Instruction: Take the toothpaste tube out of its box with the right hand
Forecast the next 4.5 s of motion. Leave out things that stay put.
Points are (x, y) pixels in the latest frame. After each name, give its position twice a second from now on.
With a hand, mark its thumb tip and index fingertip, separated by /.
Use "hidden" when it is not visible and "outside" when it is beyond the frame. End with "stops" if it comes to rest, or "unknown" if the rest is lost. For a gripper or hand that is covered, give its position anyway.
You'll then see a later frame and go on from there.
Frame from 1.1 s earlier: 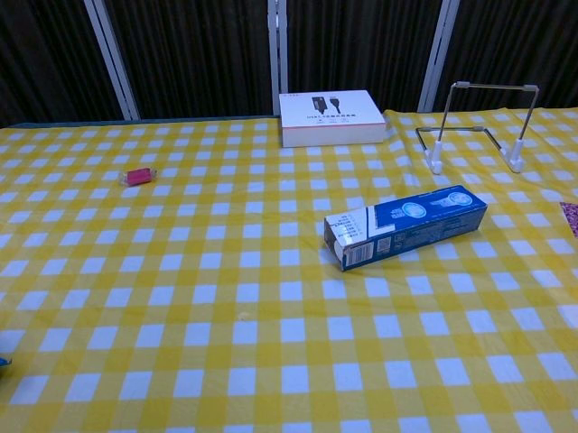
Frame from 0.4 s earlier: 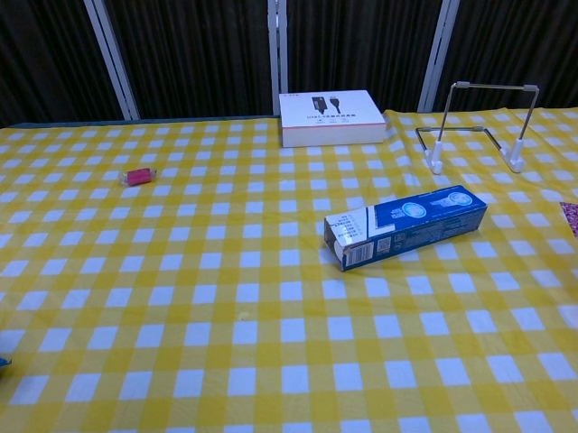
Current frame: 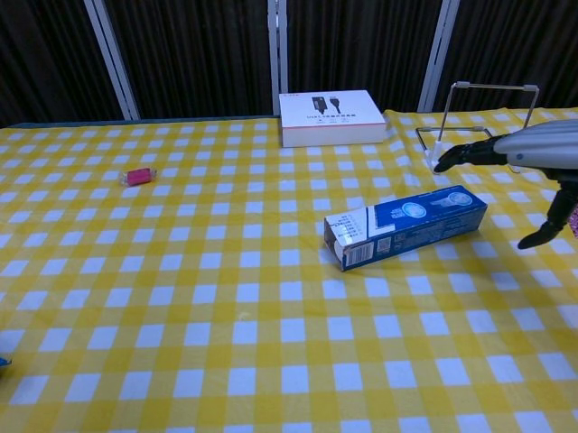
blue and white toothpaste box: (406, 227) (406, 227) (414, 226) (420, 167) (424, 88) (421, 16) (421, 65) (424, 172) (434, 266) (434, 267)
blue and white toothpaste tube: (397, 230) (397, 230) (404, 227) (406, 189) hidden (307, 180) (255, 198) (245, 212) (240, 216) (239, 216)
five-fingered robot hand: (520, 245)/(436, 170) (445, 252)/(380, 190) (430, 233)/(396, 201) (443, 175)/(401, 143) (454, 106)/(404, 83) outside outside (459, 172)/(401, 129) (463, 240)/(374, 150) outside

